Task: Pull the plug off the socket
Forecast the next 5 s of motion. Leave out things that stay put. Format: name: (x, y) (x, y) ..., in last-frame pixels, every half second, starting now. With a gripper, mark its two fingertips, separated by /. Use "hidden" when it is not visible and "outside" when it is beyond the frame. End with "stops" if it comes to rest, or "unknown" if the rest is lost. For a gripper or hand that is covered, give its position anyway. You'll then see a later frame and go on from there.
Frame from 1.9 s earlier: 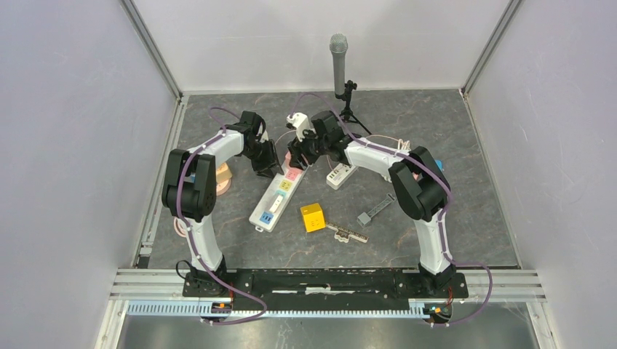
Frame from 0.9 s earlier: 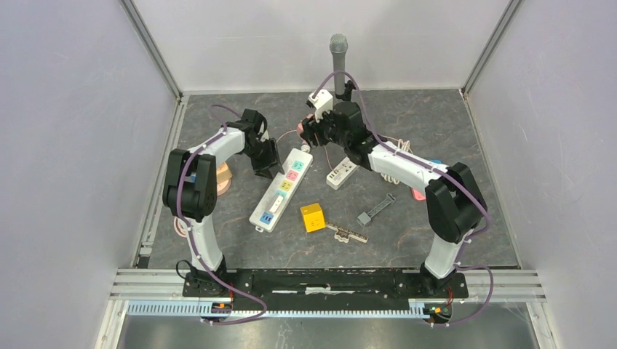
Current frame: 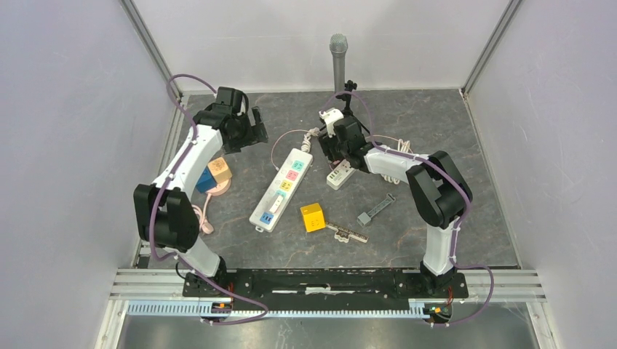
pink cube plug: (334, 157) (330, 158) (317, 161) hidden hidden (320, 160) stops
robot's left gripper: (240, 149)/(265, 140) (235, 153)/(260, 144) (233, 167)/(257, 157) (242, 177)/(262, 169) (248, 202)/(266, 194) (252, 210)/(266, 203) (253, 208)/(266, 202) (256, 209)/(265, 205) (260, 211)/(267, 208) stops
robot's right gripper: (327, 152)/(343, 143) (310, 147)/(328, 133) (285, 200)/(291, 178) (276, 206)/(282, 185) (278, 197)/(294, 184) (268, 192)/(284, 194) (274, 197)/(285, 200) (277, 200)/(277, 200) (278, 196)/(283, 199) (279, 202)/(281, 203) (281, 203)/(282, 203)

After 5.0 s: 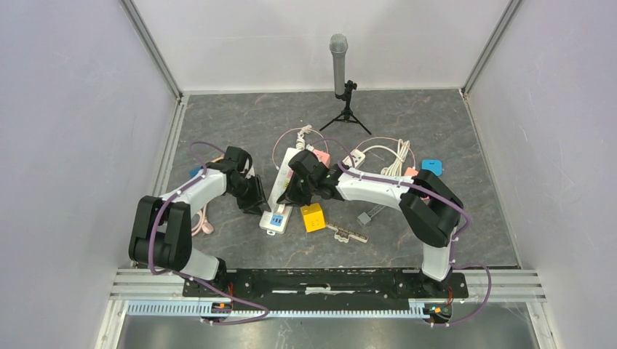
small white adapter plug: (281, 207) (281, 206) (280, 196) (297, 174) (343, 174) (357, 189) stops
tan cube plug: (220, 171) (220, 171) (220, 171) hidden hidden (220, 171) (220, 171) (221, 170) (229, 165) (238, 164) (240, 166)
dark blue cube plug: (202, 178) (202, 178) (202, 178) (202, 178) (202, 178) (202, 178) (202, 178) (204, 178) (213, 174) (222, 174) (225, 174)
round pink socket with cord: hidden hidden hidden hidden (217, 182) (217, 182) (217, 182) (218, 181) (226, 178) (234, 177) (237, 178)
robot's left gripper: (262, 213)/(269, 210) (261, 212)/(269, 210) (261, 212)/(269, 210) (258, 210)/(267, 207) (245, 179)/(269, 172) (211, 174)/(237, 162) (195, 181)/(219, 167) (185, 183)/(205, 165) (205, 178)/(217, 166) (215, 180)/(225, 170) (217, 186)/(227, 175)
robot's right gripper: (281, 203)/(282, 203) (281, 201)/(282, 201) (279, 192)/(280, 192) (297, 169)/(298, 169) (351, 160)/(352, 160) (357, 190)/(358, 190) (358, 190)/(373, 192) (364, 178)/(383, 180) (356, 168)/(371, 167) (290, 168)/(304, 157) (243, 146)/(260, 140)

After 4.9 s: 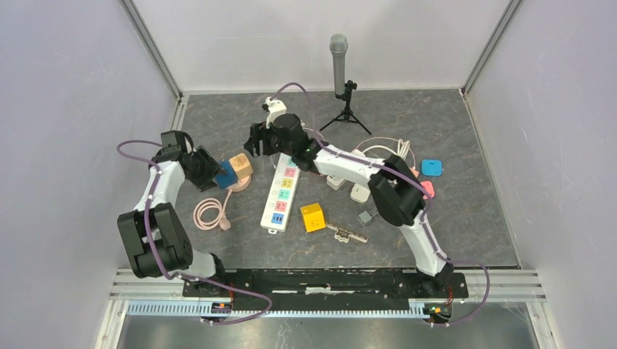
tan cube plug: (240, 166) (240, 168) (238, 169) (237, 169) (237, 170) (242, 170) (254, 171) (260, 172) (261, 175) (258, 181) (258, 181)
dark blue cube plug: (225, 174) (225, 174) (223, 175) (221, 176) (221, 176) (225, 176) (236, 175) (241, 175) (243, 176) (240, 181) (240, 181)
round pink socket with cord: (237, 177) (237, 178) (236, 180) (235, 181) (234, 181) (239, 181) (251, 180) (255, 181) (255, 185) (253, 190) (252, 190)
robot's left gripper: (216, 184)/(227, 173) (219, 192)/(229, 180) (219, 191)/(229, 180) (213, 191)/(224, 177) (205, 182)/(220, 160) (217, 180)/(229, 162) (232, 176)/(245, 161) (235, 175)/(250, 162) (230, 173)/(249, 158) (226, 180)/(246, 165) (222, 188)/(242, 175)
robot's right gripper: (245, 146)/(262, 140) (234, 156)/(247, 150) (240, 164)/(246, 161) (240, 175)/(245, 172) (244, 160)/(252, 155) (254, 160)/(262, 154) (257, 174)/(263, 157) (263, 181)/(264, 161) (262, 182)/(263, 167) (259, 189)/(262, 174) (257, 190)/(261, 174)

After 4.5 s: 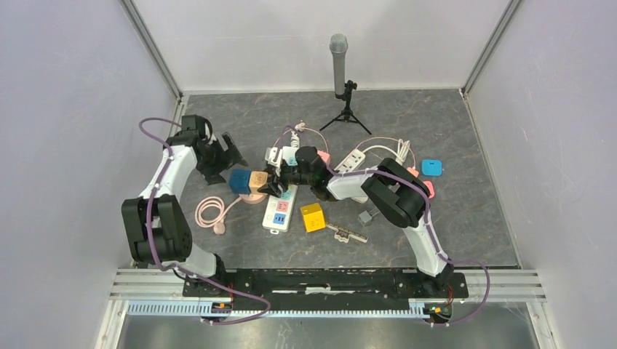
tan cube plug: (258, 181) (258, 181) (258, 180) (258, 180) (260, 179) (261, 177) (263, 176) (261, 174) (262, 171) stops
robot's left gripper: (226, 179)/(246, 164) (222, 188)/(242, 175) (229, 188)/(242, 178) (230, 188)/(240, 180) (232, 187)/(242, 179) (234, 185)/(242, 178) (236, 184)/(244, 177) (237, 183)/(244, 176) (237, 181)/(244, 174) stops
robot's right gripper: (259, 189)/(262, 174) (257, 190)/(261, 174) (257, 190)/(260, 175) (257, 190)/(261, 175) (259, 188)/(263, 174) (259, 185)/(264, 171) (261, 183)/(265, 170) (260, 182)/(264, 169) (259, 180)/(264, 167) (247, 171)/(251, 157) (256, 174)/(260, 159)

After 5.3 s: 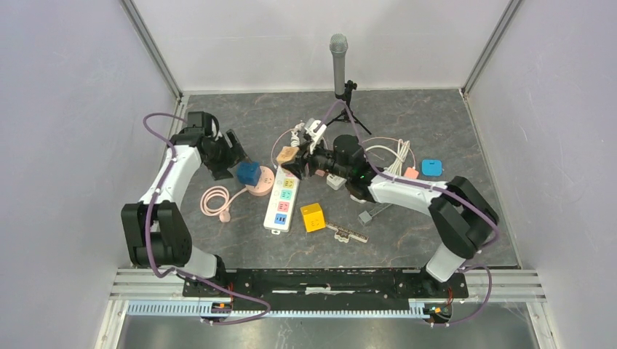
tan cube plug: (287, 156) hidden (338, 202) stops
robot's left gripper: (232, 175)/(250, 162) (203, 173)/(227, 160) (220, 172)/(243, 159) (237, 172)/(262, 168) (232, 171)/(256, 168) (231, 172)/(256, 169) (231, 173)/(256, 169) (236, 175)/(255, 172) stops
robot's right gripper: (283, 164)/(292, 151) (332, 196)/(346, 188) (331, 206)/(348, 193) (309, 184)/(324, 169) (287, 173)/(297, 164) (273, 170)/(283, 166) (271, 175)/(272, 174) (268, 175)/(269, 175) (262, 171)/(263, 171) stops

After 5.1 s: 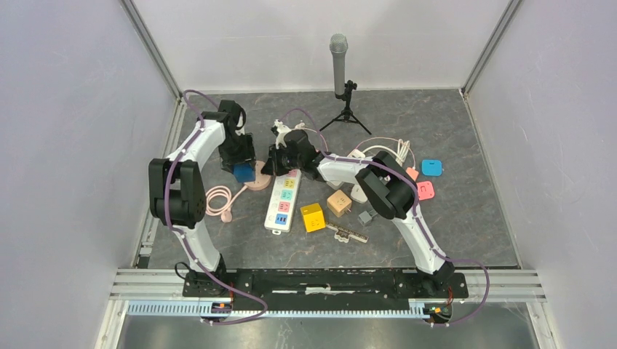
dark blue cube plug: (244, 172) (244, 173) (243, 173) (242, 174) (243, 175) (242, 175) (241, 175) (240, 175) (242, 174) (239, 166) (223, 166)
robot's left gripper: (237, 172)/(254, 169) (236, 174)/(253, 169) (237, 176)/(254, 169) (233, 178)/(250, 171) (236, 177)/(253, 171) (234, 179)/(250, 171) (235, 178)/(251, 171) (234, 177)/(250, 169) (235, 176)/(252, 169) (240, 166)/(255, 157) (214, 171)/(229, 160)

